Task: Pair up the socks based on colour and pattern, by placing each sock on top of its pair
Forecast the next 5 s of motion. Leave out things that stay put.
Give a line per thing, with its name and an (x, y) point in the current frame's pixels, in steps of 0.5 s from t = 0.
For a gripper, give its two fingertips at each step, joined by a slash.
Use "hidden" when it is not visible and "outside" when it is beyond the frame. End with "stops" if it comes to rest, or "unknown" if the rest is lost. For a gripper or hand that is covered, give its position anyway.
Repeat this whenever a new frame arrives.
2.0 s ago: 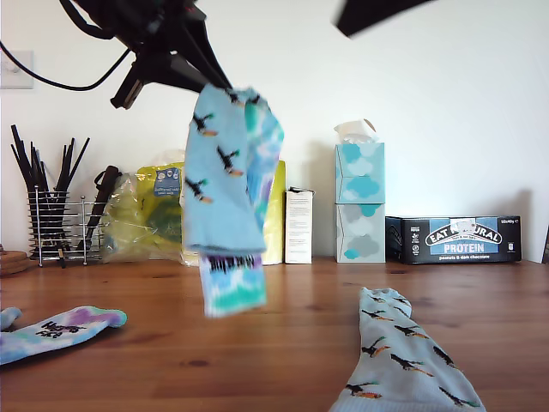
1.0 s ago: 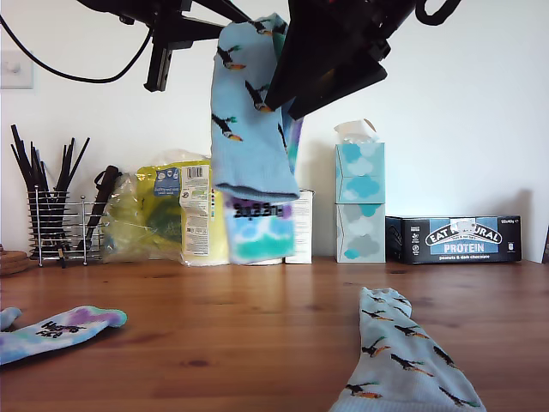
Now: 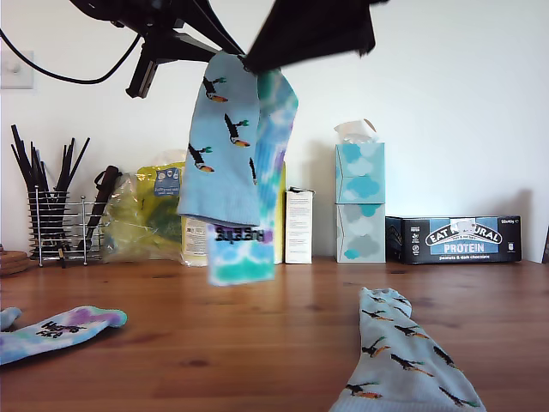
light blue toucan sock: (223, 146) (242, 110) (255, 96) (243, 96) (259, 117) (273, 170) (381, 154) (356, 243) (401, 306) (435, 356) (424, 354)
tie-dye Hugging Face sock: (252, 175) (280, 156) (292, 141) (289, 143) (269, 179) (244, 309) stops
left gripper: (247, 58)/(240, 64) (256, 23)/(248, 30) (261, 6)/(254, 13) (260, 11)/(253, 18) (259, 39)/(242, 49) (207, 106)/(188, 124) stops
right gripper: (244, 64)/(256, 73) (265, 65)/(291, 84) (243, 36)/(276, 64) (241, 41)/(260, 55) (250, 57)/(262, 64) (248, 55)/(258, 62) (354, 82)/(364, 86) (342, 196)/(350, 200) (381, 273)/(390, 273) (412, 318)/(425, 317) (415, 237)/(440, 246)

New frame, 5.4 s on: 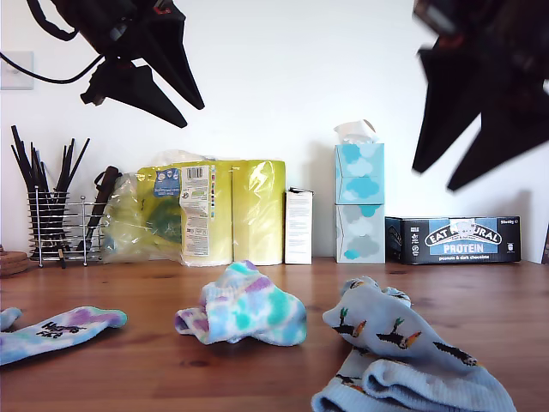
light blue toucan sock: (415, 352) (415, 352) (415, 352) (415, 352) (414, 351) (413, 350) (399, 319) (395, 322) (386, 352) (384, 359) (384, 359)
left gripper: (202, 109)/(185, 127) (214, 111)/(201, 125) (219, 114)/(210, 125) (195, 120)/(186, 131) (118, 54)/(109, 63) outside outside outside outside outside (172, 98)/(165, 107)
right gripper: (417, 172)/(451, 189) (440, 201)/(461, 212) (450, 254)/(459, 258) (404, 398)/(415, 398) (391, 398)/(402, 401) (386, 388)/(397, 394) (360, 311)/(372, 317) (340, 302)/(353, 307) (325, 299)/(347, 306) (349, 101)/(362, 108) (460, 36)/(470, 47)

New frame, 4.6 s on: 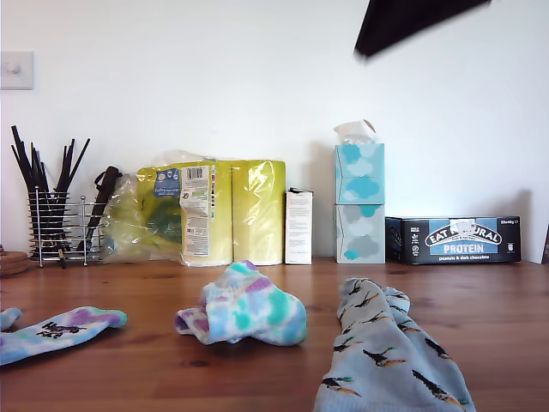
tie-dye Hugging Face sock: (244, 309) (244, 309) (244, 309) (244, 309) (245, 309) (246, 309) (243, 287) (236, 239) (229, 198) (220, 192) (184, 182)
left gripper: outside (172, 98)/(165, 107) (245, 218)/(210, 238) (263, 220)/(223, 239) (265, 251)/(229, 265) (253, 267)/(239, 274) (258, 230)/(252, 233) (261, 127)/(254, 131) (252, 39)/(244, 44) outside outside
right gripper: (356, 51)/(365, 58) (486, 33)/(496, 44) (497, 41)/(509, 55) (489, 39)/(501, 52) (470, 49)/(481, 62) (463, 46)/(474, 59) (450, 54)/(461, 67) (424, 83)/(434, 94) (411, 103)/(420, 113) (441, 84)/(450, 94) (447, 79)/(456, 89)

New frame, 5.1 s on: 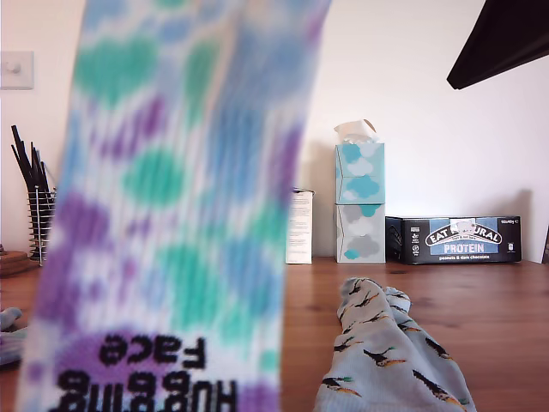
tie-dye Hugging Face sock: (176, 180) (247, 288) (245, 314) (242, 340) (242, 345) stops
tie-dye Hugging Face sock: (47, 333) (47, 333) (47, 333) (47, 333) (47, 333) (47, 333) (47, 333) (46, 334) (57, 325) (86, 304) (274, 168)
left gripper: outside (316, 123)/(307, 127) (307, 165)/(293, 166) (299, 207)/(278, 204) (235, 202)/(219, 201) (156, 185)/(148, 187) (125, 228)/(112, 228) (106, 286)/(85, 283) (120, 299)/(100, 296) (184, 244)/(178, 247) (293, 56)/(287, 61)
right gripper: (447, 79)/(456, 89) (444, 77)/(453, 87) (434, 70)/(443, 81) (424, 63)/(433, 75) outside outside outside outside outside outside outside

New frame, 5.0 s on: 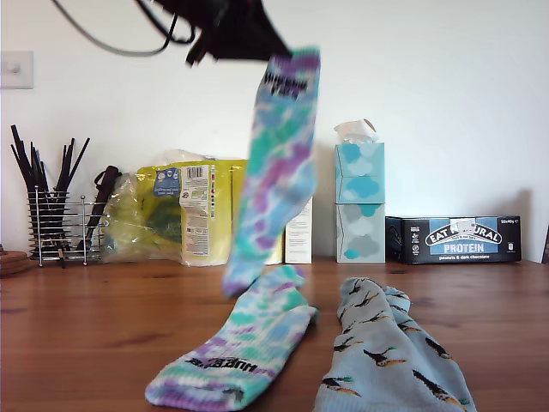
tie-dye Hugging Face sock: (274, 168) (280, 177) (286, 179) (300, 167) (301, 185) (280, 232) (250, 297) (225, 348) stops
left gripper: (293, 56)/(287, 61) (301, 63)/(295, 69) (317, 68)/(311, 74) (324, 58)/(317, 64) (327, 82)/(320, 88) (306, 155)/(298, 160) (289, 207)/(272, 226) (284, 197)/(263, 225) (238, 167)/(231, 174) (118, 94)/(112, 101) (30, 21)/(24, 28)
right gripper: outside outside outside outside outside outside outside outside (503, 55)/(512, 66) (479, 72)/(487, 81) (507, 44)/(515, 53)

